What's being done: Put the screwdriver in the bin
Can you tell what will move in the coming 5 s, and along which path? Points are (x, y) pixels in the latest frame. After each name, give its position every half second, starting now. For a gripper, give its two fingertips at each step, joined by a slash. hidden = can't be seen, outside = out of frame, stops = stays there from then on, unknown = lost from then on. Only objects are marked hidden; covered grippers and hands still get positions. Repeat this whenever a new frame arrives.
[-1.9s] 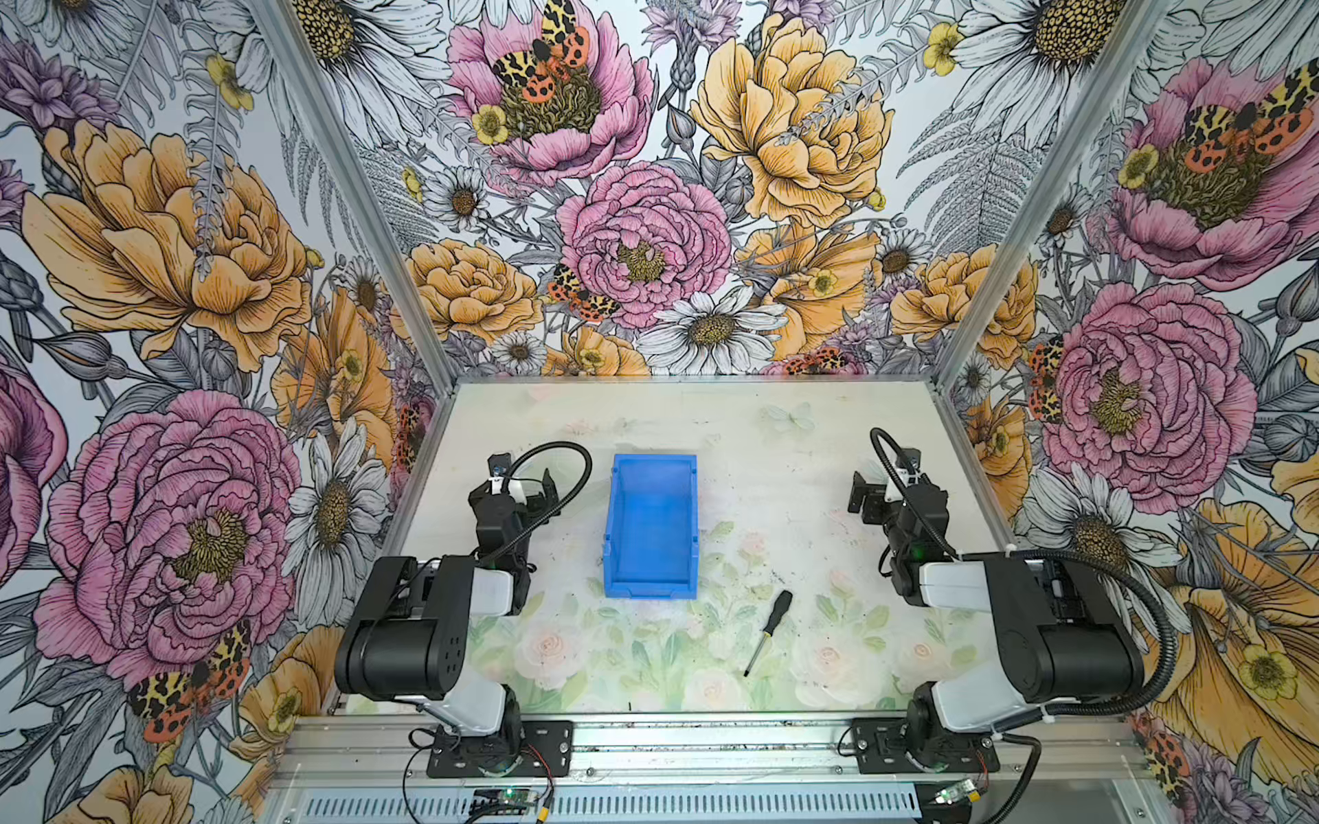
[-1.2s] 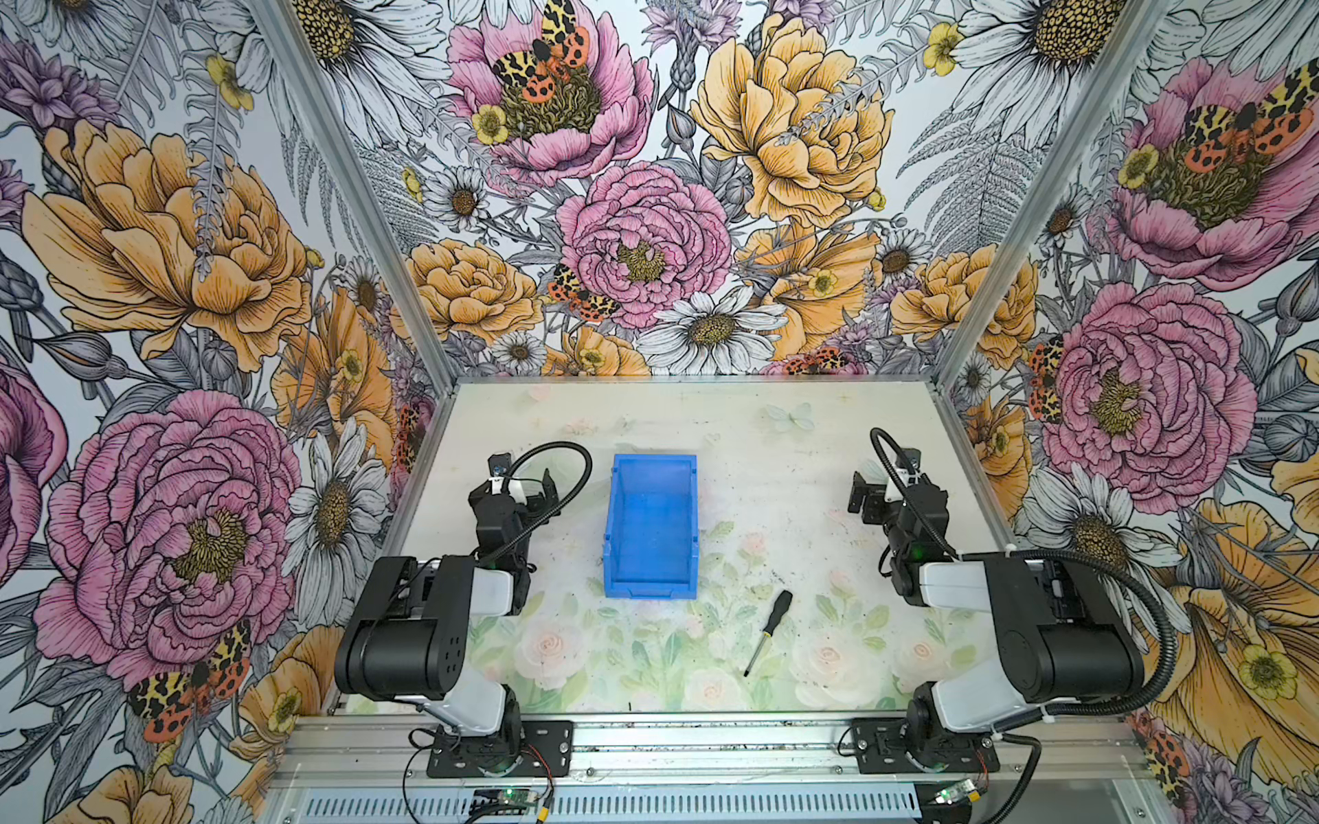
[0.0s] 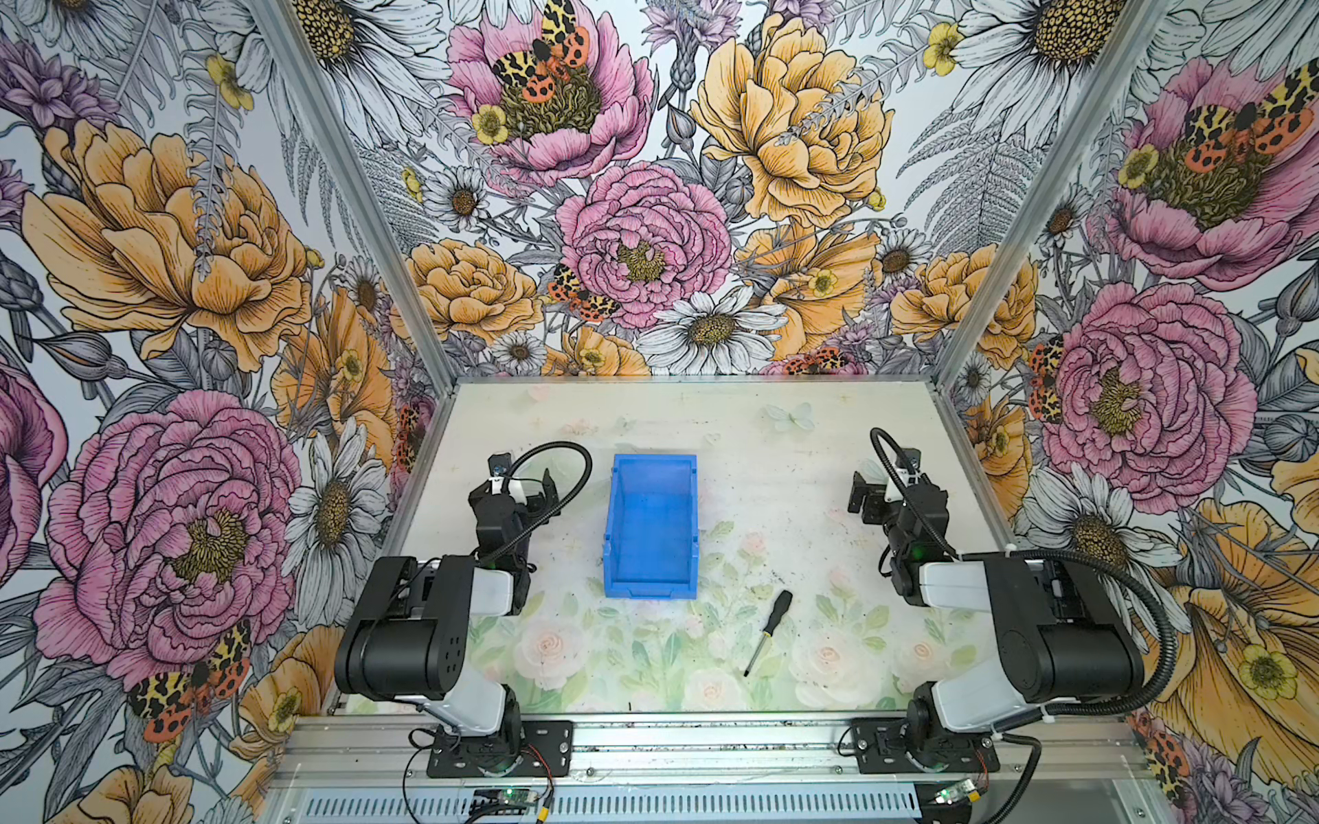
black-handled screwdriver: (771, 626) (771, 626) (771, 626) (771, 626) (771, 626) (770, 627) (766, 628) (766, 627) (729, 569) (669, 528) (647, 522)
left gripper: (501, 474)/(548, 472) (478, 460)/(531, 454) (474, 455)/(530, 447) (509, 468)/(559, 469) (583, 515)/(621, 526) (607, 533)/(644, 548) (604, 536)/(641, 552) (599, 538)/(636, 554) (583, 529)/(623, 542) (562, 521)/(606, 532) (559, 521)/(604, 532)
right gripper: (857, 474)/(905, 476) (865, 466)/(914, 468) (876, 464)/(923, 476) (830, 496)/(874, 500) (794, 528)/(831, 518) (774, 561)/(805, 553) (763, 590)/(789, 586) (758, 608)/(777, 606) (721, 552)/(737, 550) (660, 513)/(677, 511) (638, 507)/(655, 505)

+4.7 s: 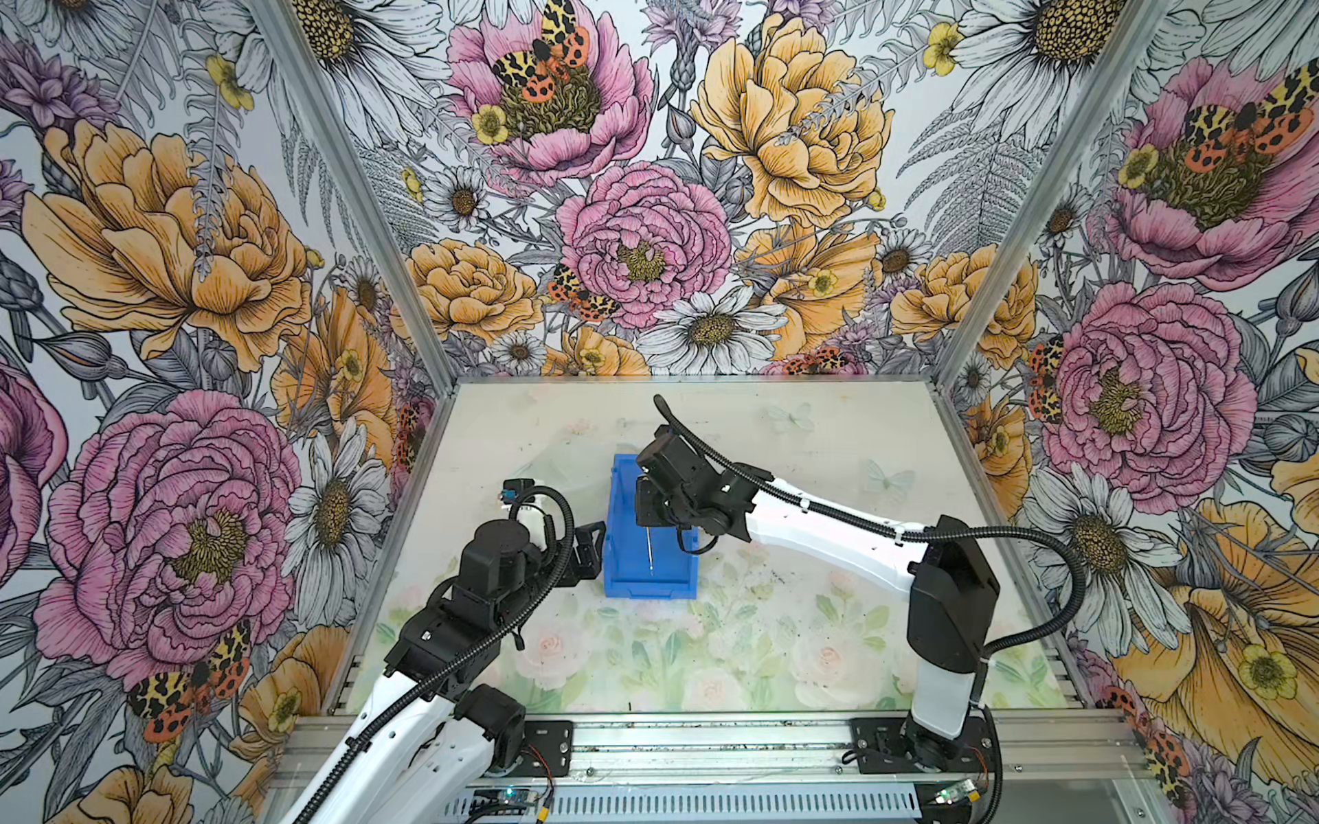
left gripper: (556, 519)/(602, 529) (561, 523)/(605, 534) (566, 526)/(609, 539) (571, 531)/(614, 544) (571, 531)/(614, 544) (571, 531)/(614, 544) (573, 531)/(616, 544) (557, 525)/(600, 536) (528, 515)/(575, 519) (500, 518)/(549, 519) (486, 523)/(538, 523)
right gripper: (639, 505)/(655, 503) (638, 509)/(654, 507) (637, 514)/(654, 512) (636, 516)/(654, 514) (632, 518)/(658, 516) (628, 511)/(662, 506) (624, 488)/(662, 484) (651, 488)/(690, 482) (775, 509)/(822, 503) (847, 506)/(898, 509) (868, 525)/(917, 527)

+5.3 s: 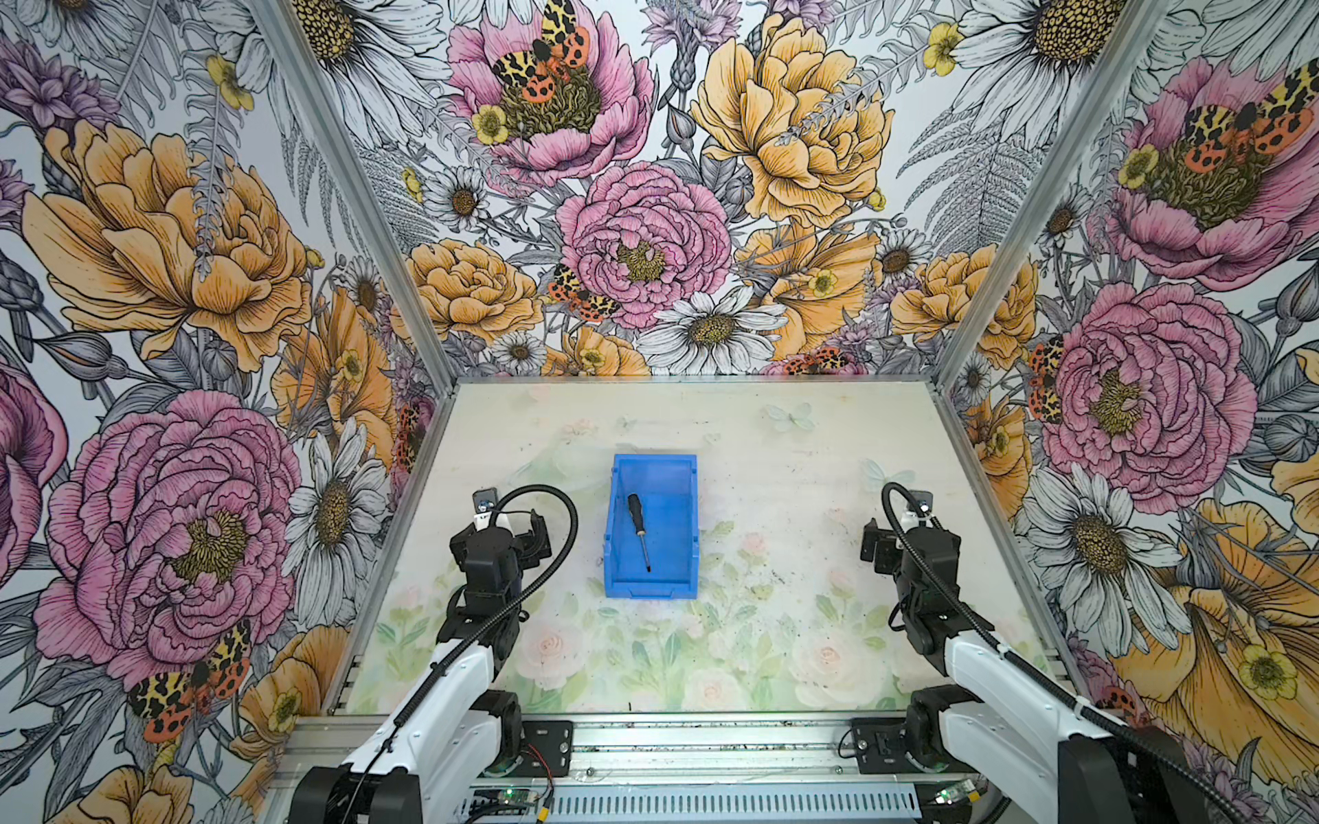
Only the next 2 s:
left gripper: (484, 513)/(536, 513) (478, 503)/(530, 499) (485, 483)/(534, 479) (494, 475)/(542, 472) (498, 474)/(546, 472)
right gripper: (870, 521)/(919, 523) (857, 492)/(907, 494) (857, 479)/(905, 481) stops

